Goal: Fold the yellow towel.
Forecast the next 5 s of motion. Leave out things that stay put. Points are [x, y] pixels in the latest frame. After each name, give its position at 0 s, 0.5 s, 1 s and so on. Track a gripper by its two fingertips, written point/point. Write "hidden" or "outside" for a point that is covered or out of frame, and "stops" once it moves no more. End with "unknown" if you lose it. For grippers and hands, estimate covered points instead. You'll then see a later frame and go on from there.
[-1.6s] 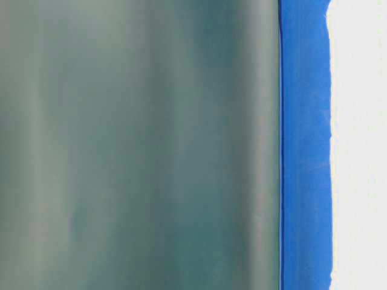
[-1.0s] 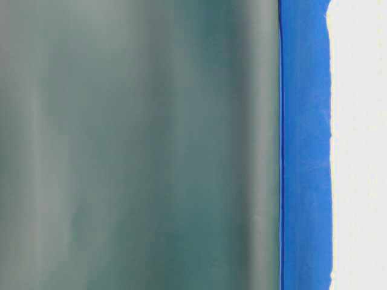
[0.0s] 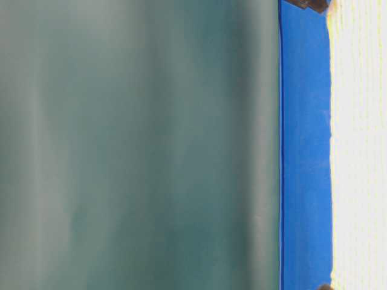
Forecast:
yellow checked towel: [359, 145] [356, 144] [354, 143] [349, 144] [342, 148] [343, 148] [352, 149] [358, 150] [368, 139] [378, 128] [382, 124]
left gripper: [331, 288]/[325, 286] [332, 285]/[327, 282] [334, 282]/[329, 278] [328, 281]/[324, 278] [312, 284]/[308, 281] [302, 285]/[299, 283] outside outside outside outside outside
right gripper: [323, 11]/[304, 8] [318, 14]/[305, 13] [312, 17]/[305, 18] [308, 15]/[304, 17] [305, 6]/[302, 7] [303, 1]/[301, 1] outside outside outside outside outside

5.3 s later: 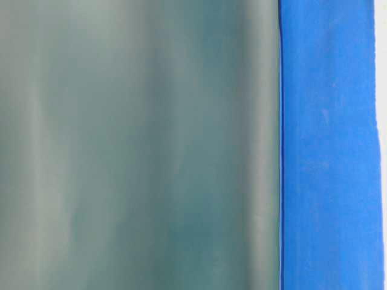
yellow checked towel: [382, 124] [382, 124] [366, 141] [321, 144] [305, 150] [300, 162] [301, 69] [296, 42] [328, 54] [338, 98] [336, 119]
left gripper: outside outside outside outside outside [266, 232]/[259, 227] [253, 65]/[245, 59] [260, 2]/[252, 2] [339, 9]/[331, 4] [366, 82]/[357, 74] [383, 114]/[379, 108]
right gripper: outside outside outside outside [225, 1]/[222, 1] [222, 42]/[218, 46] [212, 75]/[208, 79] [213, 81]/[209, 85] [230, 92]/[226, 96] [234, 114]/[230, 118] [240, 131]/[236, 135]

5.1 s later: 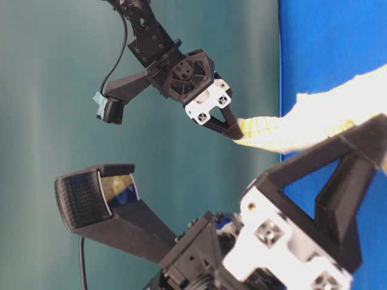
yellow checked towel: [336, 124] [340, 132] [344, 140] [346, 145] [346, 145] [346, 145] [344, 144] [342, 143] [337, 141] [343, 139] [353, 138]
left gripper: [386, 122]/[384, 116] [343, 159]/[339, 154] [300, 197]/[293, 191] [279, 212]/[272, 208] [291, 197]/[286, 193] [304, 181]/[300, 178] [303, 176]/[299, 173] [292, 176]/[288, 173] [288, 176]/[283, 173] [307, 182]/[301, 177] [336, 195]/[327, 188]
right gripper: [242, 135]/[238, 139] [246, 124]/[242, 128] [251, 113]/[246, 118] [261, 109]/[256, 113] [281, 114]/[276, 118] [301, 119]/[297, 123] [304, 119]/[300, 123] [296, 115]/[292, 119] [286, 110]/[281, 113] [304, 100]/[298, 104] [340, 92]/[333, 97]

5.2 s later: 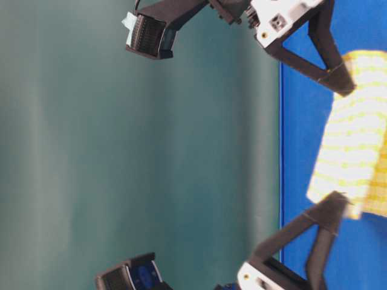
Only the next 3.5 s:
yellow checked towel: [357, 138] [366, 130] [366, 136] stops
left gripper: [347, 199]/[337, 193] [386, 211]/[381, 205] [386, 222]/[386, 217] [386, 225]/[380, 218] [335, 243]/[321, 233] [256, 269]/[249, 259] outside outside
right gripper: [354, 89]/[346, 95] [374, 82]/[365, 88] [386, 81]/[382, 86] [386, 87]/[384, 92] [332, 74]/[328, 87] [249, 45]/[242, 66] outside outside

